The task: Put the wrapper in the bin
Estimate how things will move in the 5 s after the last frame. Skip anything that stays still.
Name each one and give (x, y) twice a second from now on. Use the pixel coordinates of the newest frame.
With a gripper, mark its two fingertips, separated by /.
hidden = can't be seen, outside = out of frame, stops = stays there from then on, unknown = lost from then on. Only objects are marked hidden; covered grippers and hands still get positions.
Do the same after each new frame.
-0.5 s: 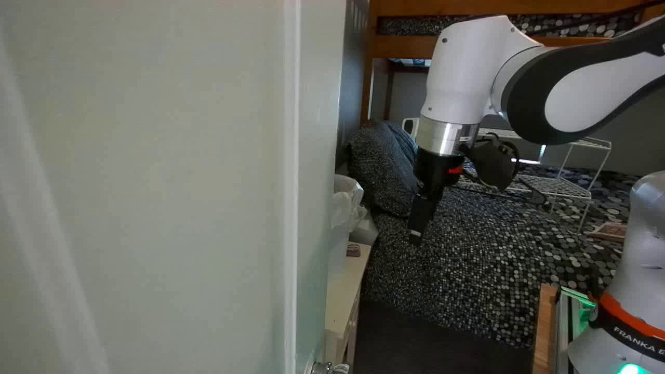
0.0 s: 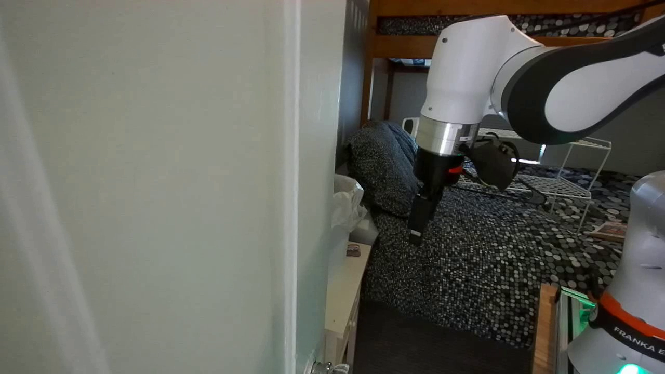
gripper: (427, 218)/(415, 241) (424, 206)/(416, 227) (429, 188)/(432, 202) (425, 190)/(430, 202) (417, 203)/(420, 215) (417, 201)/(420, 213) (404, 209)/(411, 220) (392, 225)/(400, 237) (376, 234)/(381, 247) (363, 239)/(366, 252) (358, 248)/(360, 256)

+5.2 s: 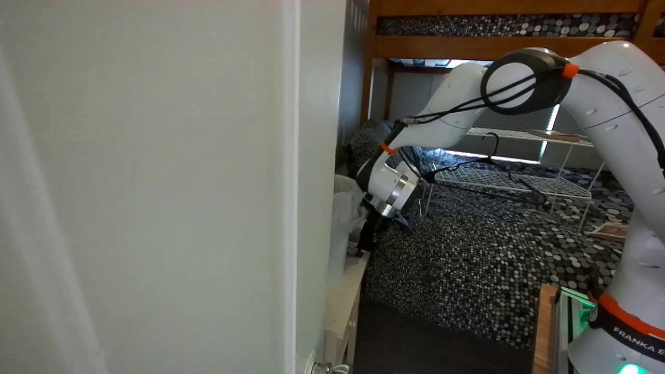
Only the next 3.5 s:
pink wrapper: (352, 249) (352, 249) (363, 234) (371, 197) (364, 180) (355, 165) hidden hidden
gripper: (358, 251)/(359, 256) (357, 253)/(357, 253) (370, 238)/(370, 239) (380, 203)/(380, 203) (376, 170)/(377, 170) (363, 173)/(363, 173) (341, 179)/(342, 179) (331, 174)/(334, 178)

